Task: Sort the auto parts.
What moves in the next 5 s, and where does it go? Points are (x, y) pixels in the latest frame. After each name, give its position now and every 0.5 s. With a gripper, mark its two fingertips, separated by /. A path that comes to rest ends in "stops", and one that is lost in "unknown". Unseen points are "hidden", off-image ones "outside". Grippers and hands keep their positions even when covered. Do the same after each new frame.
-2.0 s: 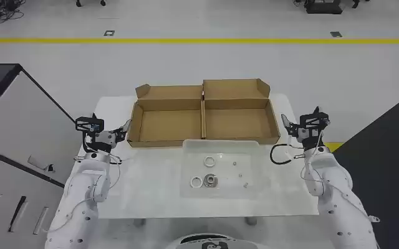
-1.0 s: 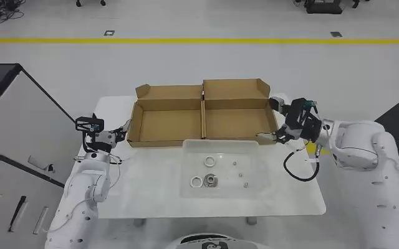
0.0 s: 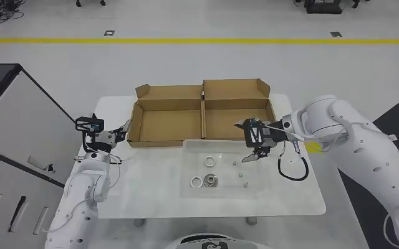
robot's right gripper: (244, 164)/(238, 122) (248, 178)/(236, 138) (248, 179)/(237, 140) (247, 179)/(240, 140) (245, 186)/(239, 148) (248, 186)/(244, 149) (249, 186)/(244, 151) (247, 184)/(244, 163) (248, 189)/(246, 169) (249, 189)/(247, 171) (249, 190)/(247, 173)

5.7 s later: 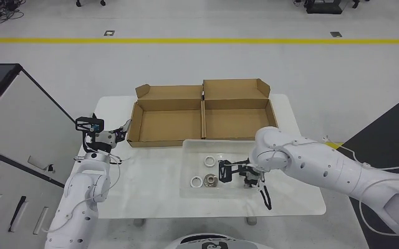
silver hex bolt: (246, 185) (246, 185) (246, 186) (246, 183) (247, 170) (242, 160) (224, 132) (235, 112) (267, 79) (272, 76) (243, 88)
robot's right gripper: (247, 189)/(246, 171) (246, 189)/(245, 173) (246, 190)/(245, 174) (246, 181)/(246, 181) (250, 162)/(250, 162) (247, 159)/(247, 159) (222, 129)/(222, 129) (234, 110)/(234, 110) (262, 80)/(261, 80) (273, 70)/(272, 70) (232, 90)/(232, 90)

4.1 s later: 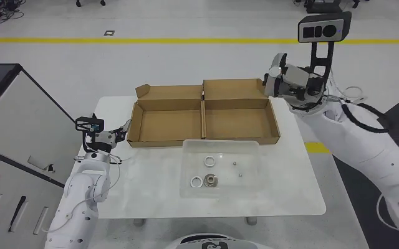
silver hex bolt: (275, 72) (272, 77) (236, 91) (306, 77) (256, 86) (300, 80) (279, 83) (285, 85) (290, 87) (287, 89) (272, 92)
robot's right gripper: (271, 72)/(271, 72) (268, 78)/(267, 78) (235, 90)/(234, 90) (295, 79)/(294, 79) (254, 87)/(254, 87) (291, 82)/(289, 82) (275, 84)/(274, 84) (264, 89)/(263, 89) (286, 89)/(285, 89) (286, 89)/(285, 89) (264, 88)/(263, 88)

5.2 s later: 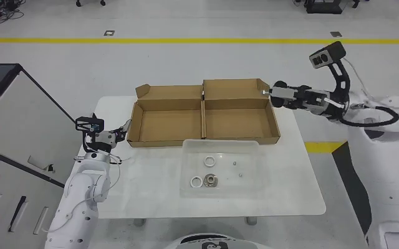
silver hex bolt: (266, 93) (250, 101) (245, 116) (257, 115) (257, 124) (258, 128) (259, 128) (258, 128) hidden hidden hidden
robot's right gripper: (267, 93)/(267, 93) (254, 99)/(254, 99) (248, 114)/(248, 114) (259, 114)/(259, 114) (260, 122)/(260, 122) (262, 126)/(262, 126) (254, 129)/(267, 123) (247, 115)/(274, 102) (247, 127)/(269, 105) (237, 157)/(252, 127) (237, 159)/(251, 129)

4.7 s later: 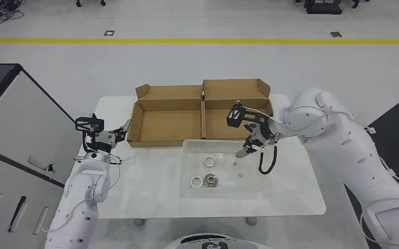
robot's right gripper: (237, 158)/(252, 128) (231, 172)/(241, 137) (240, 184)/(242, 147) (242, 182)/(243, 156) (243, 180)/(244, 164) (243, 180)/(244, 167) (241, 180)/(243, 169) (240, 178)/(241, 169) (240, 177)/(241, 169) (241, 176)/(242, 169) (242, 173)/(242, 173)

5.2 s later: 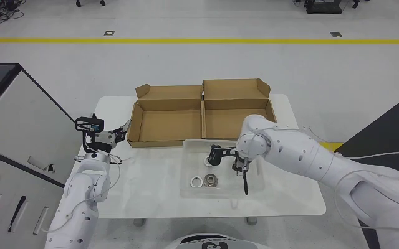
silver socket head screw: hidden hidden hidden (230, 138) (231, 103) (232, 75) (233, 60) (258, 65) (298, 78) (304, 79) (302, 78)
robot's right gripper: (240, 172)/(240, 171) (232, 164)/(232, 163) (227, 164)/(227, 164) (230, 139)/(230, 138) (229, 105)/(228, 105) (226, 77)/(225, 77) (230, 63)/(229, 64) (246, 80)/(245, 81) (302, 85)/(301, 86) (236, 94)/(235, 95) (298, 86)/(297, 86)

